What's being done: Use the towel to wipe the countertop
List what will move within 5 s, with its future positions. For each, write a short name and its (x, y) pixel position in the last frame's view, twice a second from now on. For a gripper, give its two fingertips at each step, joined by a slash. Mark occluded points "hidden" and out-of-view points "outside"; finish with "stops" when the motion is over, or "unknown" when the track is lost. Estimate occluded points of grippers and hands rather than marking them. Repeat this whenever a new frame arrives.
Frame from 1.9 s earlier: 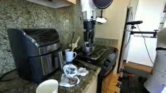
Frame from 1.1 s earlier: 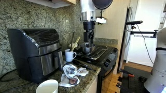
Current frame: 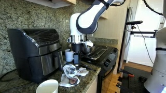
white patterned towel: (72, 76) (72, 76) (72, 76) (72, 76) (72, 76) (72, 76) (72, 76) (72, 77) (72, 77) (73, 76) (75, 74)
gripper: (79, 64)/(77, 69) (73, 68)/(72, 74) (72, 68)/(70, 73) (72, 68)/(71, 74) (73, 70)/(72, 75) (74, 70)/(72, 76) (74, 70)/(72, 76) (73, 72)/(72, 76) (72, 74)/(72, 74) (74, 72)/(73, 73) (78, 68)/(77, 69)

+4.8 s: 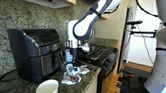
white patterned towel: (74, 74) (77, 74) (78, 77) (75, 82) (72, 80) (74, 74) (76, 76) (74, 80) (73, 78) (77, 75) (80, 77)
gripper: (76, 69)/(76, 70) (80, 68)/(80, 68) (83, 75)/(83, 76) (79, 81)/(79, 82) (74, 75)/(74, 76) (79, 70)/(79, 71) (82, 73)/(82, 74) (80, 79)/(80, 80) (77, 72)/(76, 73) (84, 68)/(84, 68) (87, 75)/(87, 75)

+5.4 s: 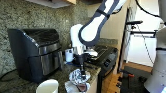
white patterned towel: (78, 82) (75, 80) (76, 78) (75, 78) (72, 75) (69, 70) (67, 68) (68, 71) (68, 76) (68, 79) (67, 82)
gripper: (84, 78)/(84, 78) (80, 75)/(80, 76) (82, 74)/(82, 74) (80, 73)/(80, 73) (76, 64)/(76, 65) (74, 56)/(74, 56) (74, 52)/(74, 52) (74, 57)/(75, 57) (74, 71)/(74, 71) (74, 82)/(74, 83) (74, 81)/(75, 85)

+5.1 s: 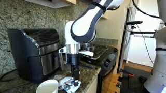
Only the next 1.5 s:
gripper: (74, 80)/(76, 85) (72, 73)/(75, 79) (75, 58)/(75, 61) (81, 50)/(79, 53)

